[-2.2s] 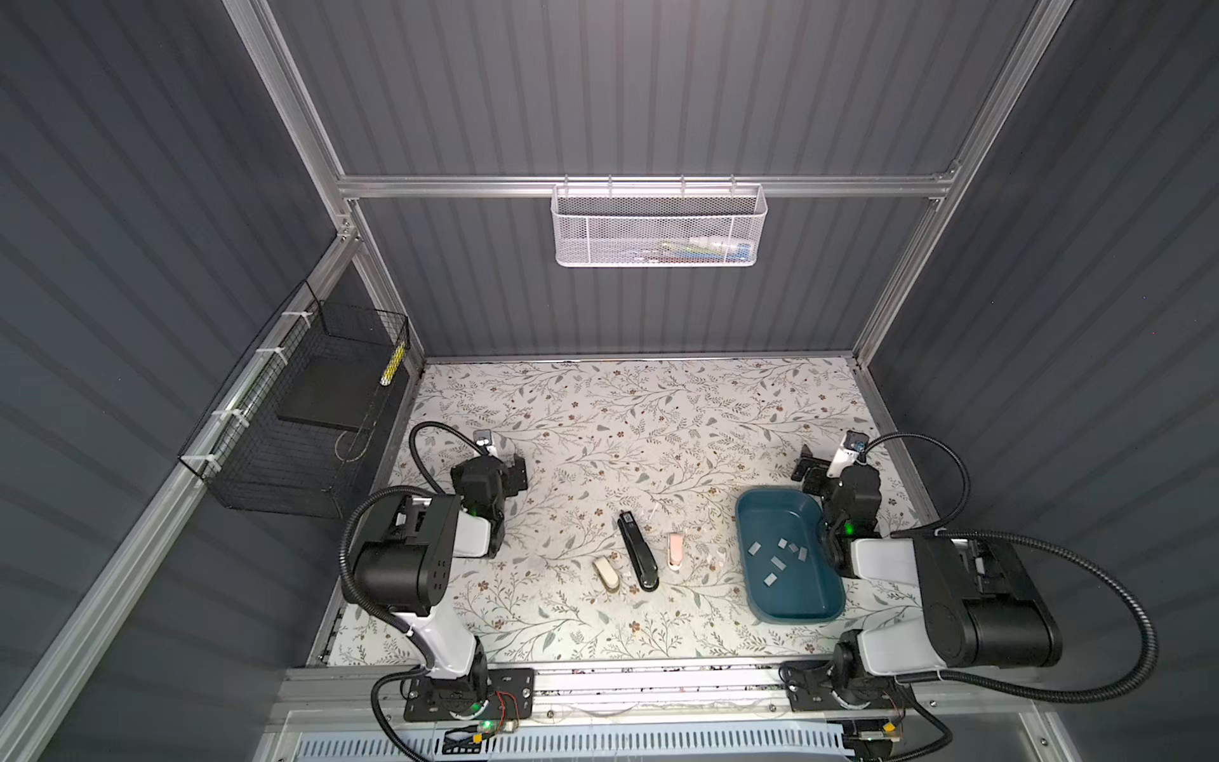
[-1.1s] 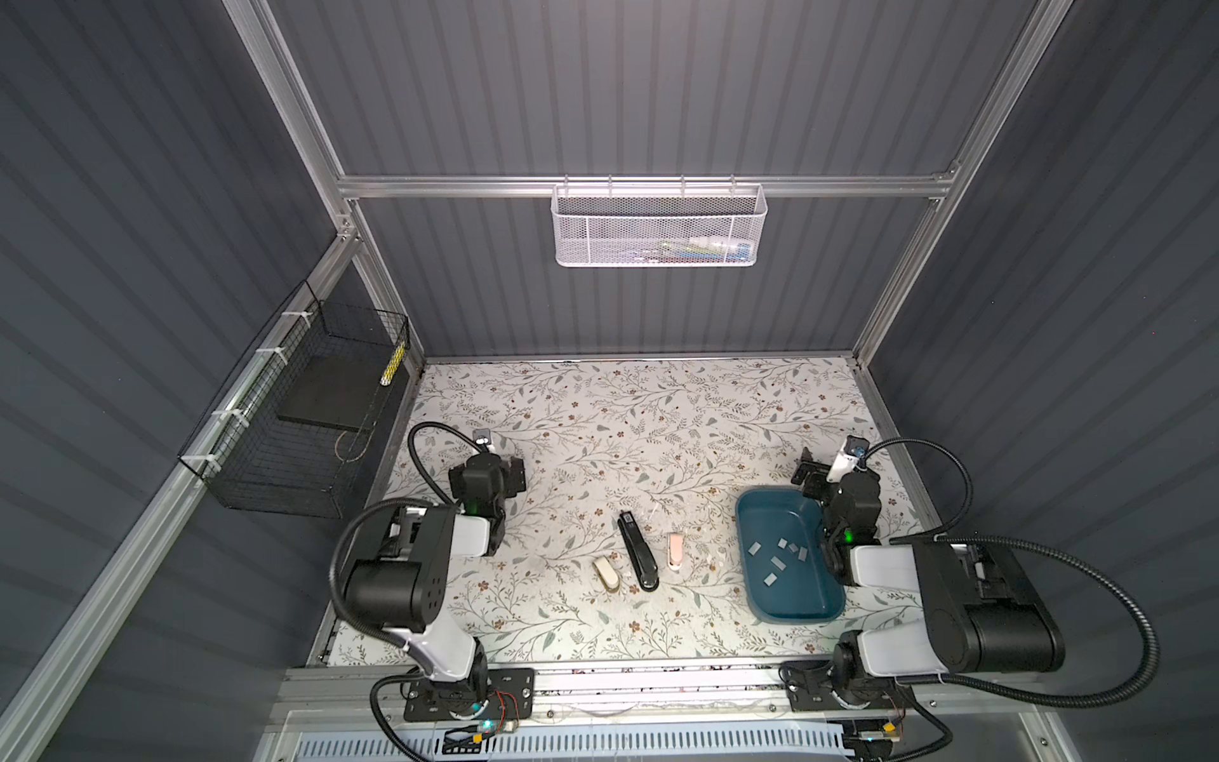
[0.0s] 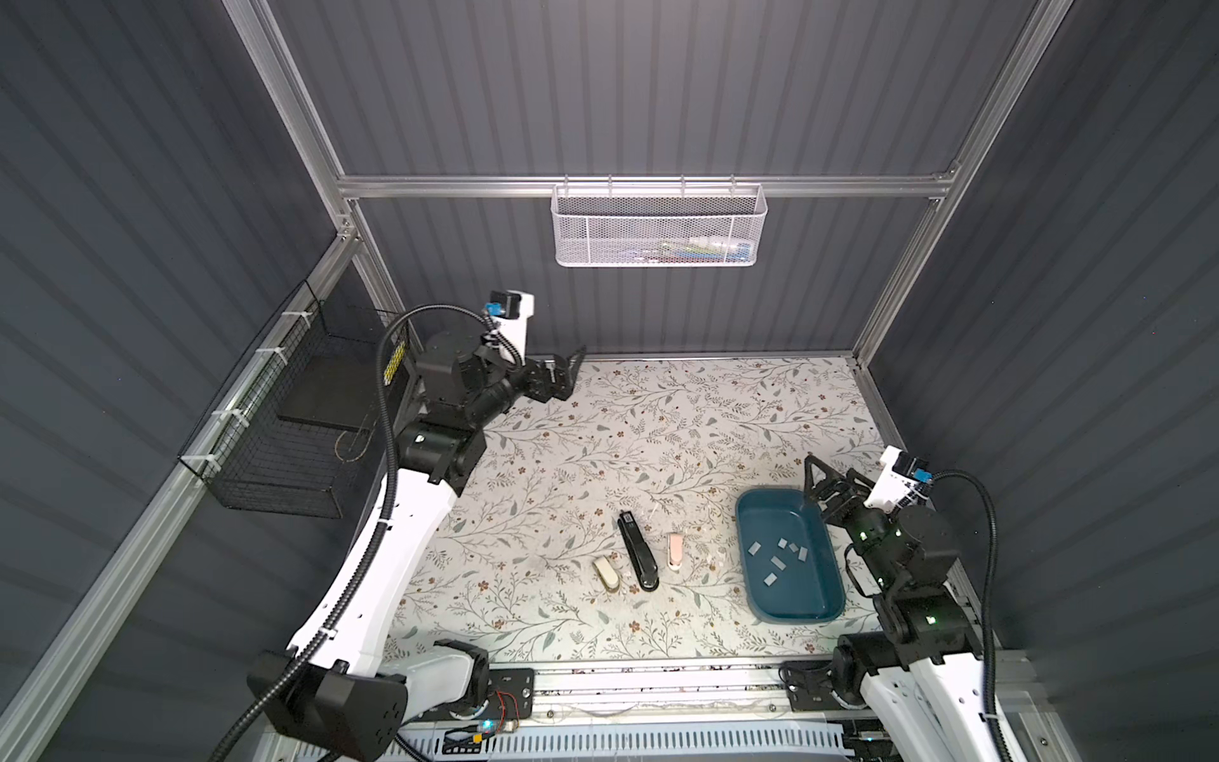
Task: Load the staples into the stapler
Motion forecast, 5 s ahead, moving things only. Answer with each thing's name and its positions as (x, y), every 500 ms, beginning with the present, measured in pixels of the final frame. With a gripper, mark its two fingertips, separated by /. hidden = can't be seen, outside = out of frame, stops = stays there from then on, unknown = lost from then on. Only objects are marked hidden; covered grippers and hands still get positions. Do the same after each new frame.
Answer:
robot's left gripper: (534, 332)/(584, 348) (625, 453)/(624, 492) (689, 505)/(668, 531) (683, 535)/(659, 551) (688, 545)/(671, 554) (692, 553)/(673, 564) (691, 558)/(676, 566) (687, 557)/(677, 562) (686, 492)/(682, 503) (671, 491)/(671, 503) (681, 485)/(681, 497)
robot's right gripper: (809, 458)/(847, 471) (769, 466)/(807, 476) (784, 467)/(825, 481) (791, 478)/(830, 496) (793, 476)/(832, 495) (792, 476)/(831, 495) (792, 477)/(831, 495) (792, 476)/(831, 495) (777, 476)/(813, 489) (719, 499)/(734, 499) (686, 499)/(697, 499)

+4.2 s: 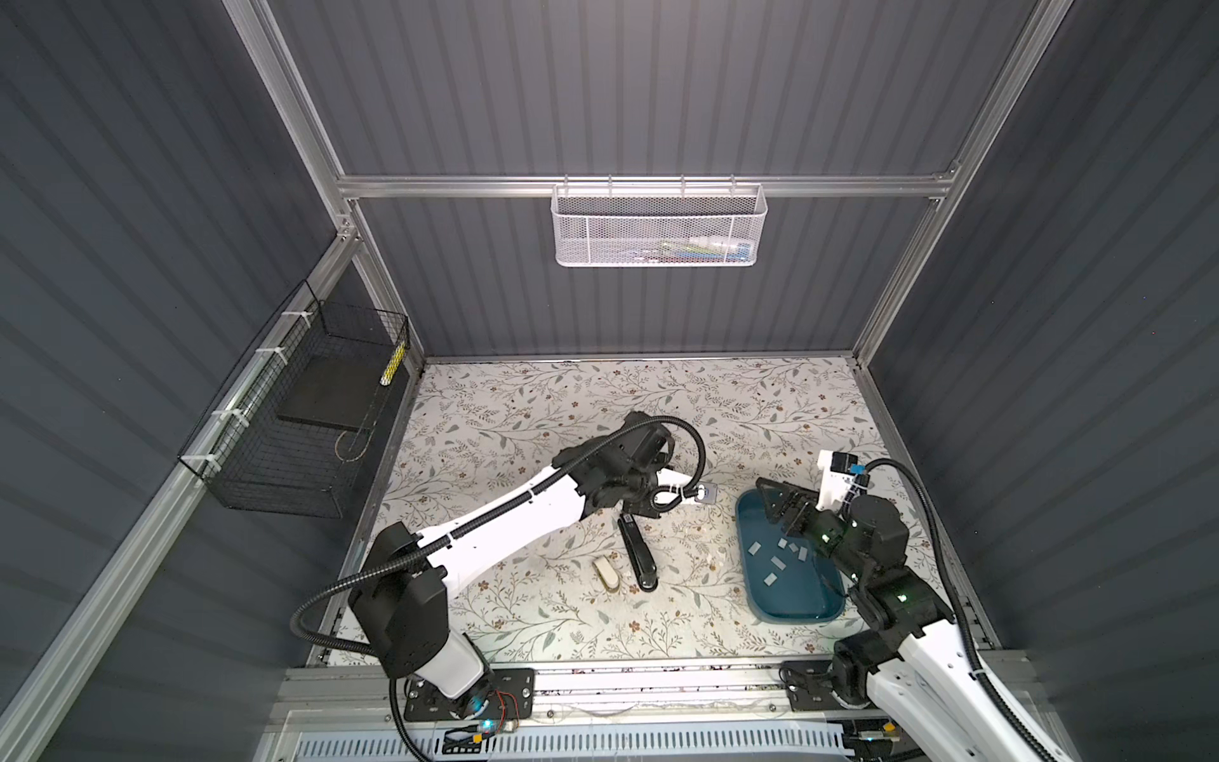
small pink stapler: hidden hidden hidden hidden hidden (668, 509) (673, 518) (676, 523) (675, 506) (681, 485) (674, 486)
robot's left gripper: (673, 481)/(672, 494) (676, 483)/(676, 495) (683, 487)/(683, 500) (686, 493)/(685, 507) (679, 470)/(680, 484) (672, 483)/(672, 497) (677, 505)/(675, 519) (677, 509)/(674, 524) (677, 498)/(672, 525) (631, 453)/(634, 497) (613, 468)/(612, 505)
robot's right gripper: (758, 481)/(780, 486) (704, 501)/(717, 502) (687, 495)/(695, 495) (685, 496)/(689, 496) (698, 476)/(720, 475) (691, 512)/(718, 474) (670, 545)/(679, 509) (659, 530)/(665, 511) (664, 521)/(668, 508) (684, 501)/(693, 493) (675, 507)/(684, 502)

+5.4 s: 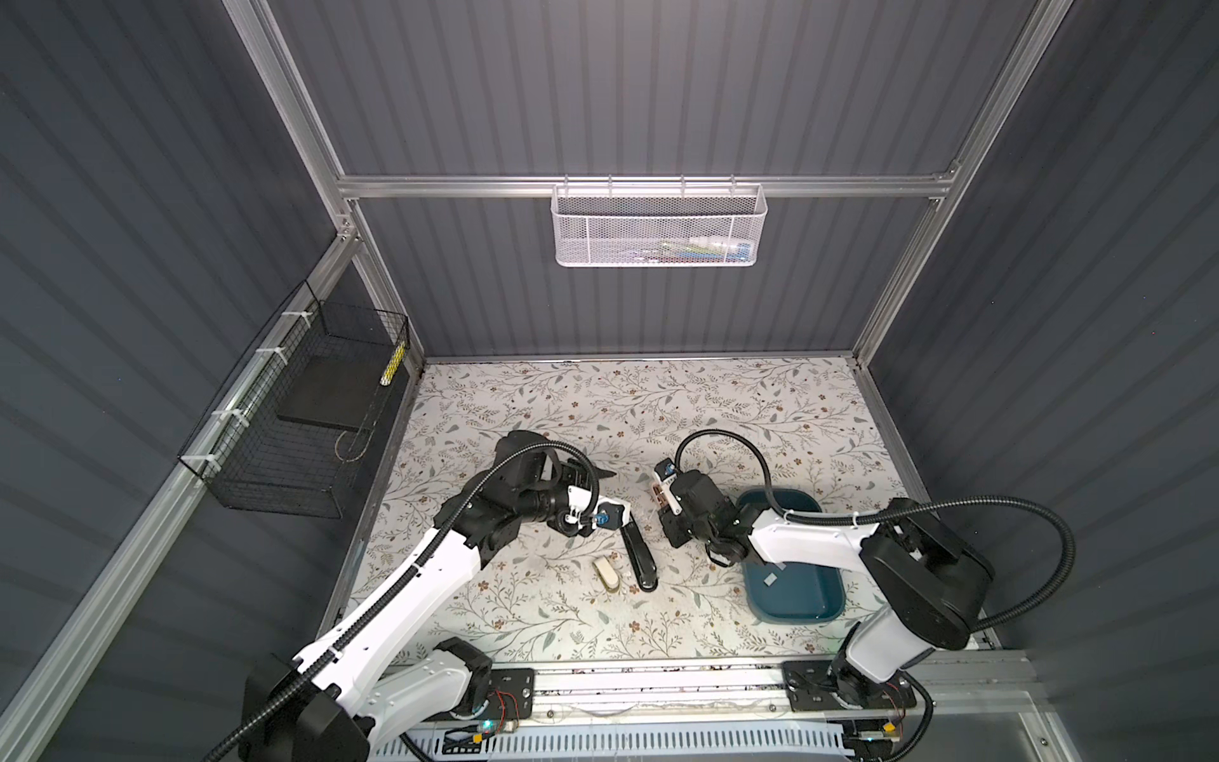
robot's left gripper: (614, 475)/(610, 512) (615, 478)/(609, 516) (615, 483)/(609, 520) (619, 490)/(610, 525) (628, 523)/(607, 550) (610, 563)/(586, 583) (615, 564)/(592, 583) (617, 578)/(602, 590) (617, 579)/(609, 586) (628, 542)/(621, 552) (666, 488)/(664, 501)
robot's right gripper: (661, 513)/(670, 507) (665, 512)/(673, 507) (669, 508)/(683, 500) (670, 508)/(694, 496) (703, 499)/(741, 486) (745, 493)/(790, 489) (746, 494)/(791, 491) (748, 493)/(793, 491) (747, 493)/(792, 490) (732, 491)/(770, 487) (699, 510)/(718, 503)

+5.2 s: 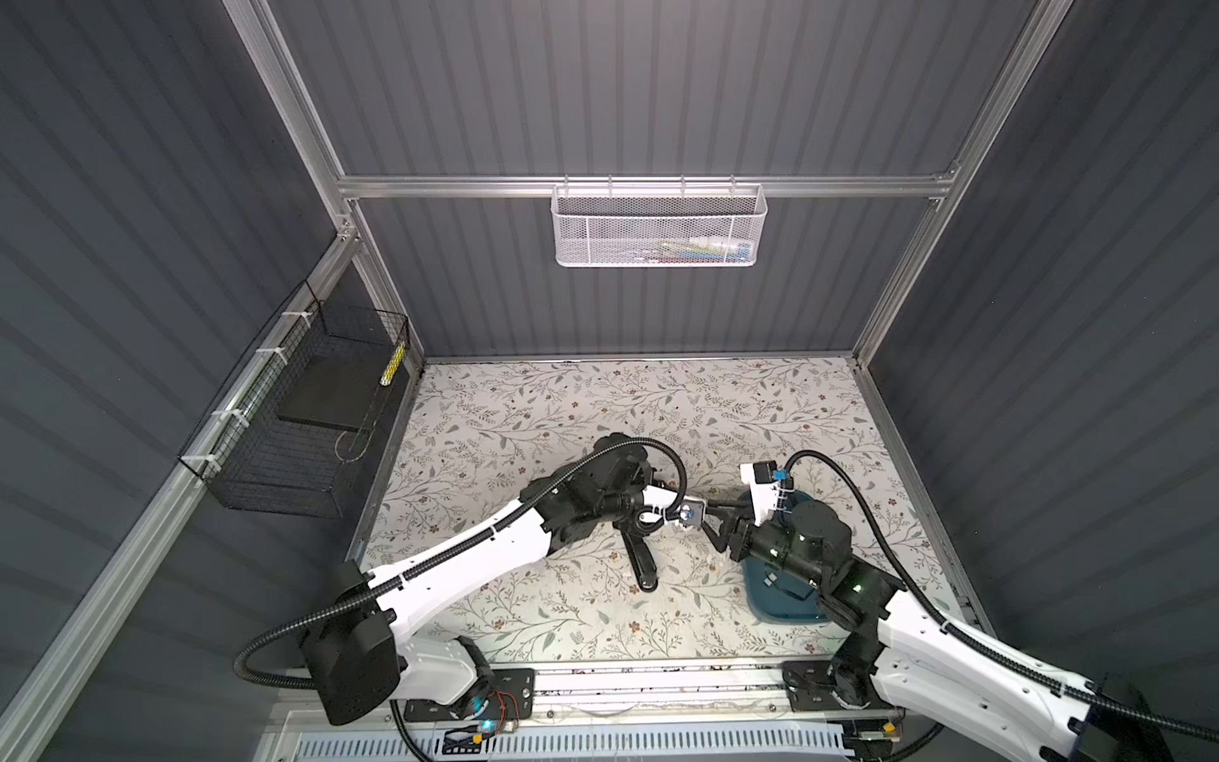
robot's left gripper: (672, 490)/(670, 502) (680, 501)/(679, 514) (679, 497)/(678, 510) (675, 492)/(674, 505) (681, 529)/(677, 542) (684, 544)/(679, 557) (686, 548)/(681, 561) (681, 517)/(673, 544) (632, 473)/(629, 505) (622, 494)/(613, 522) (626, 509)/(615, 533)
robot's right gripper: (693, 510)/(708, 504) (684, 507)/(696, 503) (684, 507)/(693, 507) (701, 497)/(730, 489) (692, 541)/(718, 507) (666, 570)/(680, 534) (659, 555)/(666, 541) (660, 540)/(668, 528) (667, 522)/(678, 515) (660, 524)/(670, 519) (655, 522)/(665, 517)

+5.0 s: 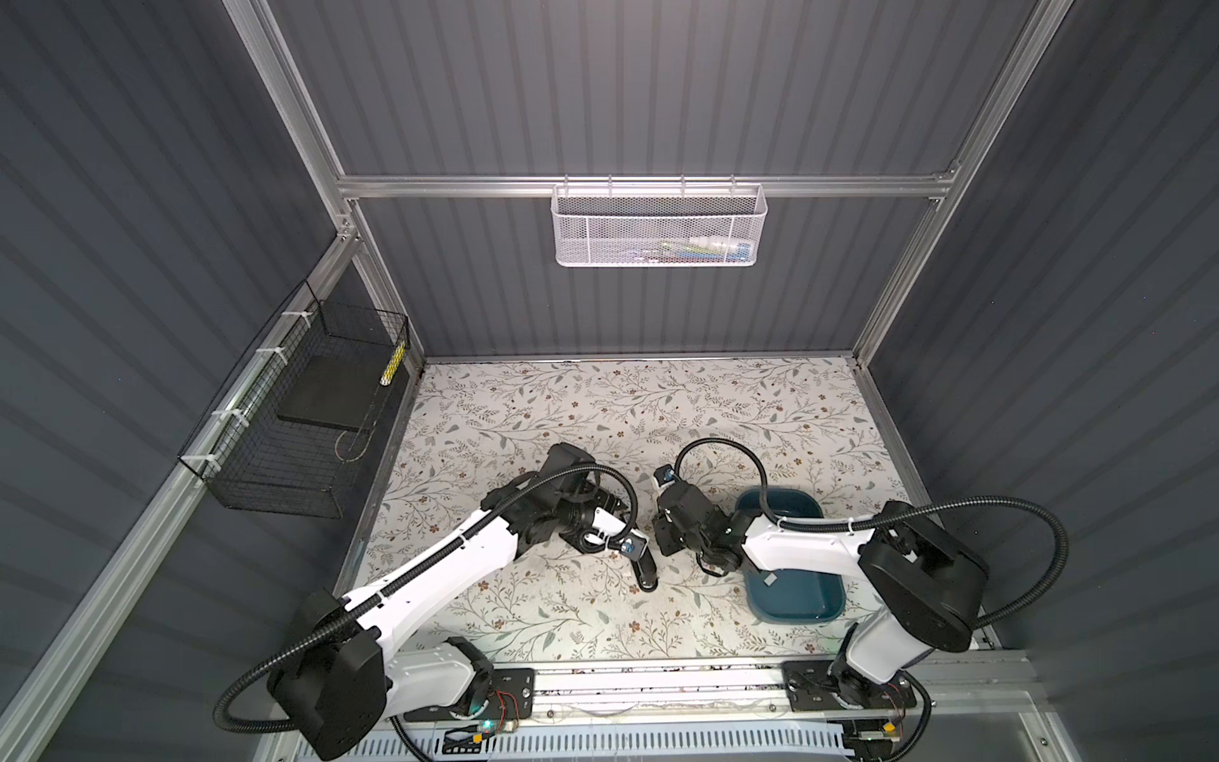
robot's left gripper: (626, 508)/(615, 532) (629, 522)/(616, 544) (638, 538)/(623, 558) (649, 560)/(631, 580) (650, 565)/(633, 584) (661, 559)/(644, 576) (656, 569)/(643, 581) (652, 565)/(639, 578) (652, 556)/(642, 567) (662, 493)/(658, 508) (668, 495)/(665, 511)
robot's right gripper: (655, 522)/(665, 517) (647, 524)/(665, 516) (649, 519)/(674, 510) (699, 499)/(741, 491) (727, 490)/(767, 492) (739, 494)/(776, 492) (741, 499)/(779, 493) (741, 502)/(778, 495) (729, 510)/(759, 501) (688, 517)/(704, 508) (678, 511)/(691, 506)

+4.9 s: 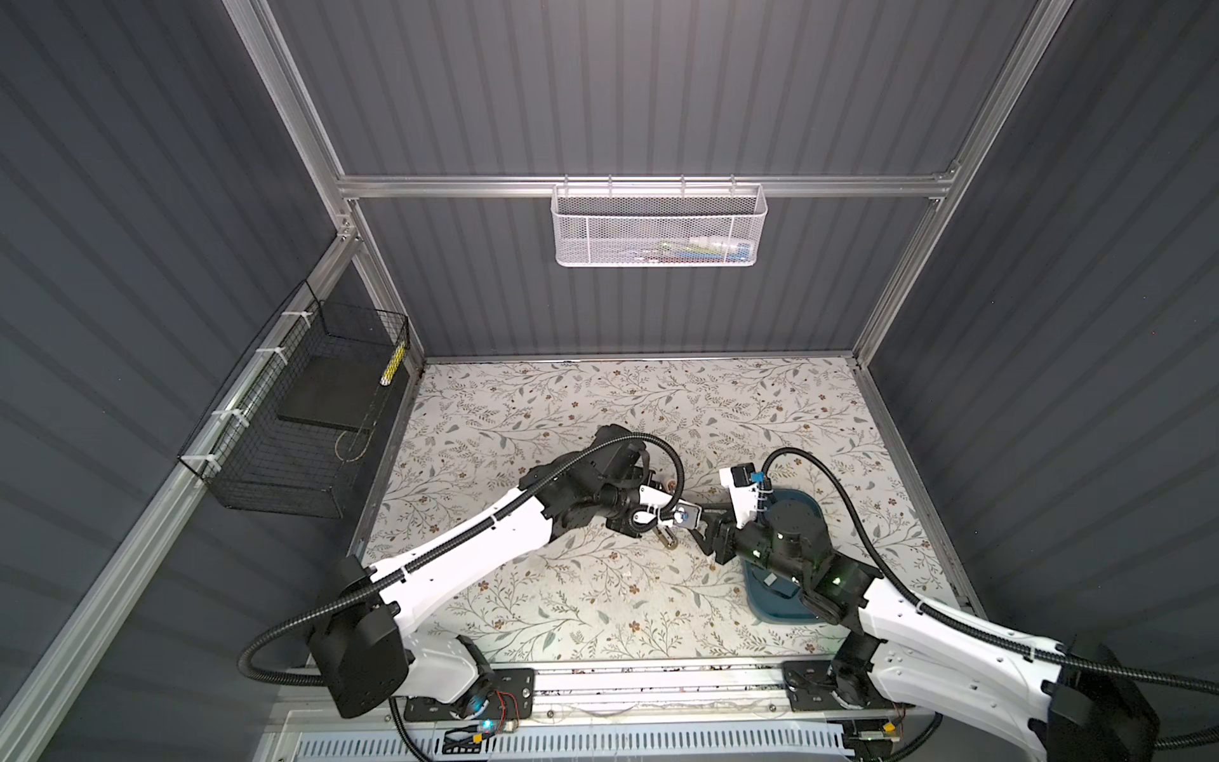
long black stapler: hidden hidden hidden hidden hidden (651, 528) (647, 534) (645, 531) (661, 534) (675, 549) (668, 549)
robot's left gripper: (668, 497)/(665, 512) (660, 491)/(658, 507) (661, 494)/(658, 511) (650, 480)/(649, 498) (646, 482)/(645, 498) (666, 523)/(661, 539) (668, 533)/(662, 550) (658, 513)/(653, 531) (651, 504)/(647, 521) (664, 532)/(658, 549) (664, 536)/(657, 553)
robot's right gripper: (681, 515)/(694, 508) (670, 503)/(678, 499) (680, 494)/(689, 492) (689, 491)/(702, 487) (700, 514)/(715, 502) (684, 549)/(694, 530) (659, 547)/(667, 531) (649, 553)/(656, 536) (661, 547)/(673, 525) (668, 552)/(678, 529) (653, 551)/(659, 538)

